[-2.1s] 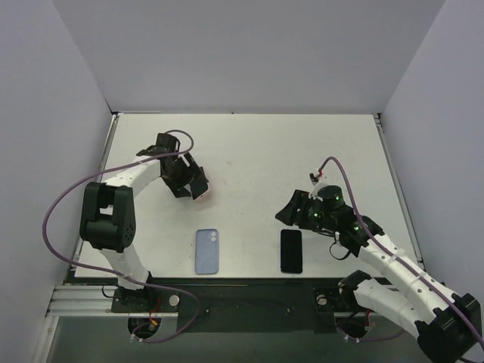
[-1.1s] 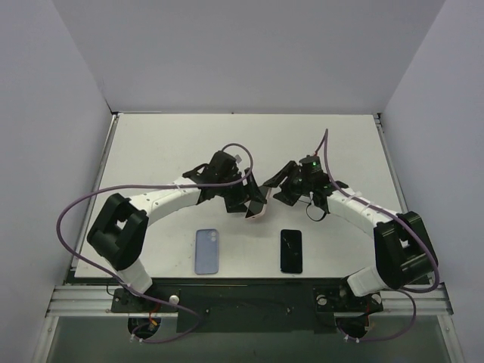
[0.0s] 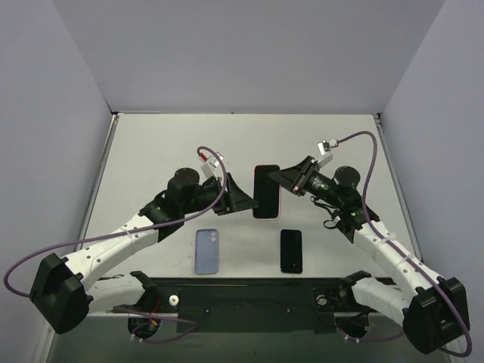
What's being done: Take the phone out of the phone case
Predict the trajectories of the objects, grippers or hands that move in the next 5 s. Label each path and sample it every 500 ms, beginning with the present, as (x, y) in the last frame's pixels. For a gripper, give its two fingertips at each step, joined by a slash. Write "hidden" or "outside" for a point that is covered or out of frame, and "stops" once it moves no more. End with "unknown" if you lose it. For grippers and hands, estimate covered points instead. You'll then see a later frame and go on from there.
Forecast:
black phone: (266, 192) (271, 187) (269, 185) (262, 186) (253, 176) (250, 180) (248, 186) (247, 194) (244, 197) (241, 199) (233, 204)
pink phone case: (266, 192) (271, 187) (269, 185) (262, 186) (253, 176) (250, 180) (248, 186) (247, 194) (244, 197) (241, 199) (234, 204)
robot's left gripper: (248, 206)/(258, 203) (260, 204)/(261, 205) (265, 195)/(266, 195) (261, 184)/(261, 184) (255, 178)/(255, 178) (244, 170)/(245, 168) (249, 167)/(249, 166) (252, 174)/(252, 174) (251, 177)/(250, 177) (250, 178)/(249, 178) (243, 185)/(241, 185)
robot's right gripper: (270, 174)/(271, 175) (276, 167)/(277, 168) (267, 169)/(268, 170) (263, 190)/(265, 189) (257, 203)/(258, 202) (256, 206)/(257, 205) (255, 213)/(255, 212) (261, 224)/(261, 221) (262, 230)/(261, 227) (259, 232)/(258, 230) (246, 233)/(246, 229)

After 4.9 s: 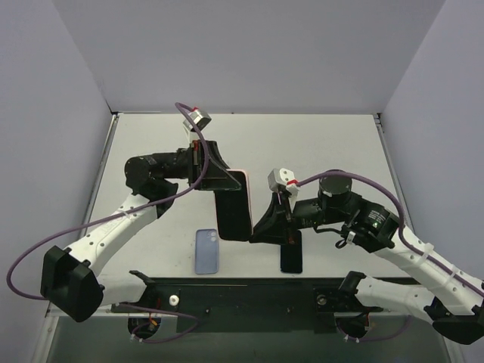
black phone: (233, 205) (234, 200) (237, 176) (237, 176) (237, 177) (238, 177) (244, 183) (251, 185) (255, 179) (255, 173) (255, 172)
pink phone case: (234, 205) (234, 200) (237, 176) (237, 176) (237, 177) (238, 177) (244, 183) (251, 185) (255, 179) (254, 173) (254, 173)
robot's left gripper: (244, 186)/(242, 186) (247, 172)/(245, 171) (240, 152)/(240, 150) (237, 152)/(237, 150) (237, 154)/(237, 152) (236, 153)/(236, 151) (244, 158)/(244, 156) (257, 162)/(257, 160) (254, 178)/(252, 174) (249, 180)/(247, 179) (249, 179)/(246, 179)
robot's right gripper: (248, 235)/(247, 232) (247, 201)/(251, 198) (252, 204)/(258, 202) (252, 197)/(256, 197) (249, 197)/(252, 198) (253, 197)/(256, 198) (253, 195)/(255, 197) (246, 186)/(247, 187) (253, 179)/(253, 180) (253, 173)/(252, 174) (254, 172)/(253, 174)

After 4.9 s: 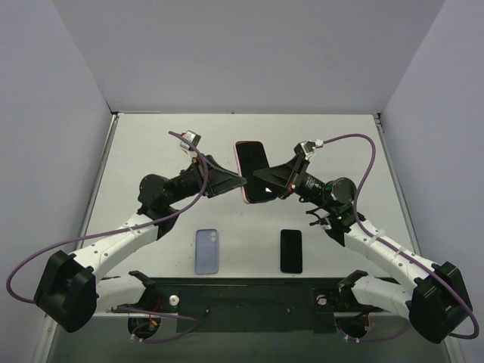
black phone: (255, 172) (255, 172) (260, 169) (275, 182) (281, 192) (285, 198) (287, 201) (291, 206) (308, 225) (316, 244) (313, 245)
pink phone case: (254, 172) (253, 174) (254, 169) (240, 191) (233, 224) (232, 243) (233, 245) (233, 249) stops
robot's left gripper: (248, 179)/(246, 179) (248, 180)/(245, 181) (247, 187)/(246, 188) (236, 181)/(237, 181) (226, 247)/(227, 247) (226, 256)/(227, 255) (227, 259)/(228, 258) (224, 265)/(229, 262) (221, 265)/(230, 261) (235, 246)/(244, 243) (248, 224)/(255, 224)
robot's right gripper: (254, 173)/(253, 174) (254, 172)/(253, 174) (259, 170)/(258, 171) (266, 184)/(266, 185) (276, 197)/(278, 197) (283, 201)/(284, 201) (283, 203)/(285, 203) (284, 205)/(286, 205) (304, 225)/(306, 226) (315, 247)/(318, 248) (310, 247)/(313, 248)

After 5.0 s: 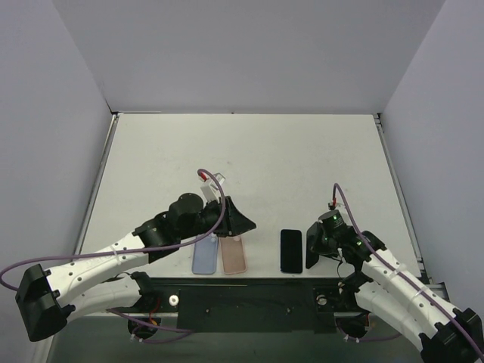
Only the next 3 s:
robot's left gripper: (248, 224)/(255, 224) (246, 222)/(254, 223) (246, 224)/(252, 224) (242, 222)/(248, 223) (241, 221)/(247, 222) (238, 220)/(245, 220) (206, 182)/(215, 183)
robot's right gripper: (310, 247)/(313, 248) (313, 253)/(318, 255) (313, 250)/(330, 255) (332, 236)/(340, 240) (336, 242)/(337, 243) (326, 235)/(328, 237) (331, 196)/(356, 206)

